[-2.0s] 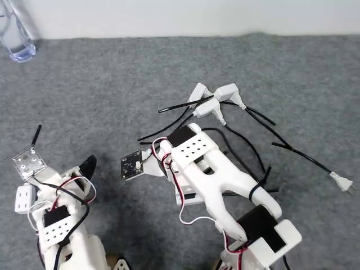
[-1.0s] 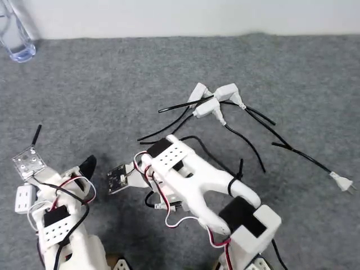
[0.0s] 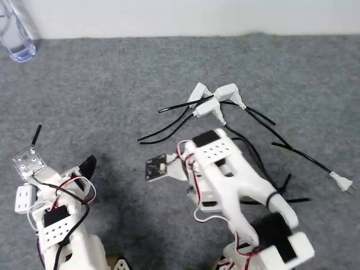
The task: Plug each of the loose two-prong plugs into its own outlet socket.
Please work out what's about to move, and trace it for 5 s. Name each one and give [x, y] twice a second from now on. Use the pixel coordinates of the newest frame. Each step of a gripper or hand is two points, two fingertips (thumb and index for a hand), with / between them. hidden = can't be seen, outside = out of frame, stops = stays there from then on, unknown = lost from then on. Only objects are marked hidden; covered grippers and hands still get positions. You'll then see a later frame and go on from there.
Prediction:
white two-prong plug with black cord: [201, 197] [206, 198] [210, 200] stops
right gripper: [209, 200]/[206, 183] [214, 200]/[212, 181] [218, 200]/[217, 179] [214, 203]/[213, 182] [214, 204]/[213, 183] [213, 204]/[212, 184] [210, 201]/[209, 181] [210, 200]/[209, 178] [211, 201]/[211, 175] [211, 201]/[211, 172] [210, 201]/[211, 170]

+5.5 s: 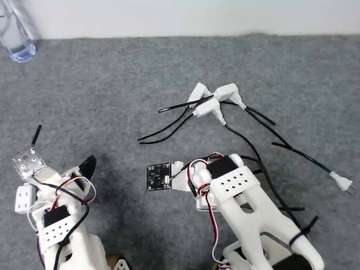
white outlet socket with black cord: [224, 205] [223, 207] [223, 209] [222, 206] [223, 174] [218, 125] [214, 94] [215, 84] [217, 80] stops
white two-prong plug with black cord: [209, 199] [210, 201] [210, 203] [210, 201] [211, 172] [208, 126] [204, 97] [206, 88] [209, 85] stops
right gripper: [208, 200]/[210, 168] [212, 205]/[214, 172] [214, 209]/[214, 172] [215, 209]/[215, 182] [216, 179]/[219, 161] [211, 130]/[217, 113] [207, 99]/[214, 84] [205, 88]/[215, 67] [205, 82]/[217, 52] [207, 81]/[229, 44] [206, 93]/[229, 66]
human hand: outside outside outside outside outside outside [226, 269]/[236, 265] [223, 267]/[229, 259] [217, 262]/[216, 249] [220, 267]/[234, 260] outside

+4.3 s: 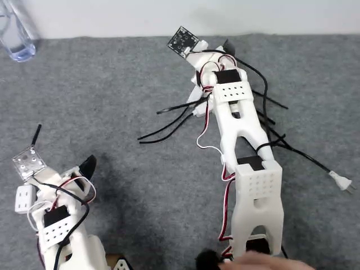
white outlet socket with black cord: [25, 198] [25, 198] [25, 198] [25, 198] [25, 198] [25, 198] [25, 198] [21, 196] [62, 190] [103, 184] [138, 179]
left gripper: [63, 181]/[93, 156] [63, 181]/[93, 156] [62, 181]/[92, 156] [40, 177]/[71, 151] [38, 181]/[74, 168] [6, 197]/[27, 187] [10, 209]/[31, 192] [10, 199]/[35, 197] [54, 188]/[69, 195] [98, 177]/[103, 193] [136, 169]/[135, 190]
right gripper: [205, 81]/[227, 40] [210, 80]/[233, 51] [200, 114]/[223, 90] [213, 159]/[238, 137] [217, 186]/[242, 167] [216, 187]/[241, 167] [215, 188]/[241, 168] [215, 188]/[241, 168] [236, 181]/[264, 168] [257, 175]/[287, 168] [271, 171]/[303, 168]

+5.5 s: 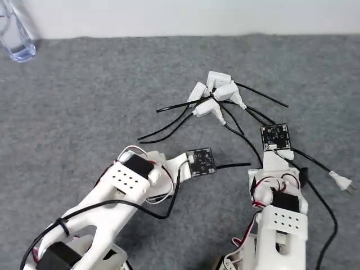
white outlet socket with black cord: [165, 177] [173, 187] [174, 192] [174, 193] [174, 191] [174, 187] stops
left gripper: [163, 167]/[166, 187] [170, 177]/[173, 197] [172, 183]/[176, 204] [170, 183]/[176, 210] [162, 180]/[164, 204] [161, 176]/[162, 200] [144, 169]/[153, 186] [128, 162]/[143, 173] [109, 165]/[127, 169] [93, 173]/[110, 171] [93, 172]/[110, 171]
right gripper: [274, 170]/[307, 168] [275, 170]/[308, 168] [275, 170]/[309, 168] [275, 169]/[309, 167] [275, 169]/[309, 167] [275, 169]/[309, 167] [278, 168]/[312, 163] [281, 167]/[314, 160] [305, 171]/[334, 159] [334, 179]/[357, 162] [334, 186]/[355, 168]

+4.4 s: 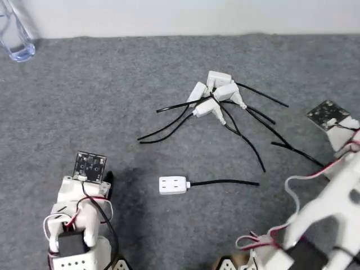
white two-prong plug with black cord: [341, 181] [341, 181] [340, 182] [337, 185] [336, 185] [334, 185] [325, 185] [332, 177] [291, 175] [268, 173] [264, 169]
right gripper: [334, 178]/[358, 160] [334, 184]/[356, 167] [335, 190]/[353, 174] [336, 193]/[350, 179] [334, 192]/[344, 181] [331, 191]/[340, 181] [322, 191]/[331, 181] [327, 180]/[337, 173] [285, 174]/[297, 174] [261, 170]/[274, 174] [257, 164]/[272, 170]

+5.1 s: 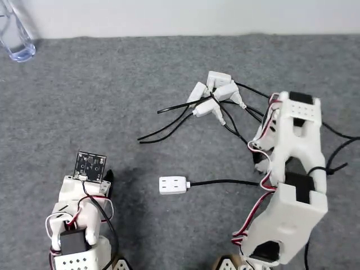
white two-prong plug with black cord: [210, 84] [210, 84] [210, 84] [210, 84] [210, 84] [210, 84] [210, 84] [210, 84] [210, 84] [210, 84] [210, 75]
white two-prong plug with black cord: [263, 168] [263, 172] [264, 176] [264, 177] [264, 177] [264, 177] [266, 179] [270, 187] [251, 175] [232, 164] [226, 163]
right gripper: [256, 163]/[271, 169] [267, 159]/[282, 166] [278, 154]/[294, 163] [294, 161]/[309, 170] [298, 168]/[315, 179] [261, 167]/[282, 181] [261, 174]/[279, 187] [265, 180]/[276, 187] [250, 169]/[256, 178] [234, 157]/[237, 168] [227, 155]/[232, 168]

